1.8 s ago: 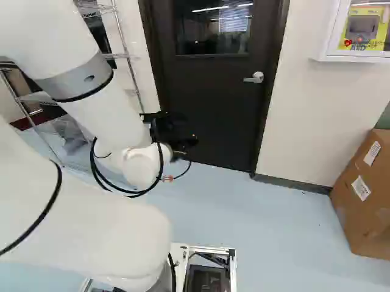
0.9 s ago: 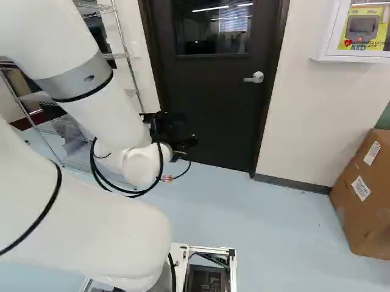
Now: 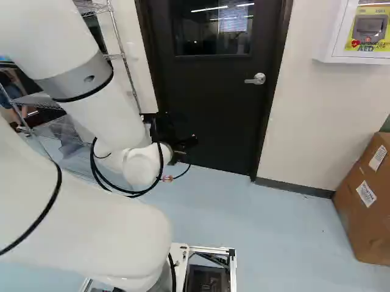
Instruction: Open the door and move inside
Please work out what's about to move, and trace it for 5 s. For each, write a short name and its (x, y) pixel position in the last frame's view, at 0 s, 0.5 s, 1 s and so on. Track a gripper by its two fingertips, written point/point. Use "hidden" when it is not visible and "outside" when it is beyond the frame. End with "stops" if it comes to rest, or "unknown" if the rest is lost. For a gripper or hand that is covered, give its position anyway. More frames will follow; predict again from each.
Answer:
dark door with window and lever handle: (214, 76) (214, 78) (203, 80) (187, 83) (171, 85) (155, 87) (145, 89) stops
black robot gripper: (179, 133)/(187, 133) (179, 133)/(187, 133) (179, 133)/(187, 133) (179, 133)/(187, 133) (179, 133)/(187, 133) (179, 133)/(187, 133) (180, 132)/(187, 133) (180, 128)/(188, 128) (181, 119)/(189, 120) (181, 109)/(189, 110) (181, 98)/(188, 99)

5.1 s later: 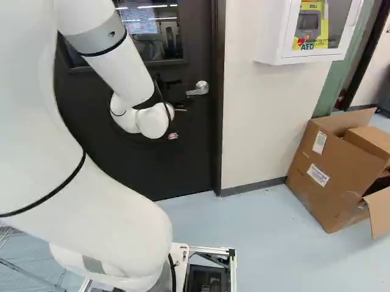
black robot gripper: (180, 96)/(188, 97) (179, 89)/(186, 89) (179, 83)/(185, 83) (182, 81)/(189, 80) (185, 80)/(191, 80) (186, 83)/(192, 83) (186, 89)/(192, 89) (185, 96)/(191, 96) (185, 101)/(191, 102) (185, 104)/(191, 105) (185, 107)/(191, 108)

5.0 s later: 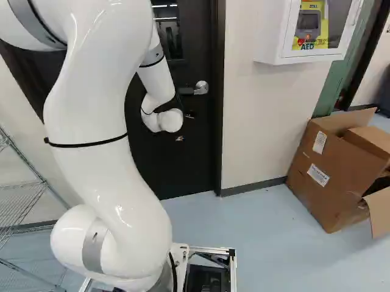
black robot gripper: (185, 107)/(191, 108) (185, 103)/(191, 103) (184, 99)/(190, 99) (184, 93)/(190, 94) (184, 88)/(190, 89) (183, 87)/(189, 87) (182, 87)/(189, 88) (182, 86)/(188, 86) (182, 84)/(189, 85) (184, 83)/(190, 83) (185, 81)/(191, 81)

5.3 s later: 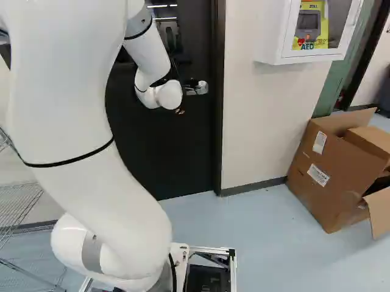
dark door with window and lever handle: (143, 89) (143, 89) (143, 89) (143, 89) (143, 89) (143, 88) (142, 88) (142, 87) (140, 86) (138, 85) (137, 84)
black robot gripper: (186, 80)/(192, 80) (187, 86)/(193, 86) (188, 92)/(194, 92) (191, 97)/(197, 97) (192, 99)/(198, 99) (193, 101)/(199, 102) (194, 101)/(199, 101) (195, 99)/(199, 100) (196, 98)/(200, 98) (195, 97)/(199, 98) (192, 98)/(196, 98)

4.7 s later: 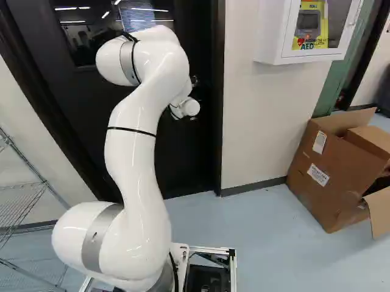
black robot gripper: (194, 97)/(198, 98) (191, 98)/(195, 99) (189, 98)/(193, 99) (188, 98)/(193, 99) (188, 98)/(193, 99) (186, 99)/(192, 99) (185, 100)/(191, 101) (184, 102)/(191, 103) (183, 105)/(189, 105) (180, 109)/(187, 109) (179, 111)/(186, 112)

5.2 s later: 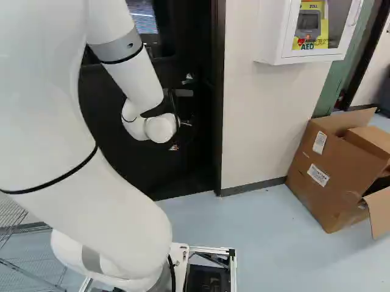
dark door with window and lever handle: (133, 83) (133, 83) (132, 85) (133, 87) (135, 89) (136, 90) (128, 92) (118, 96) (113, 98) stops

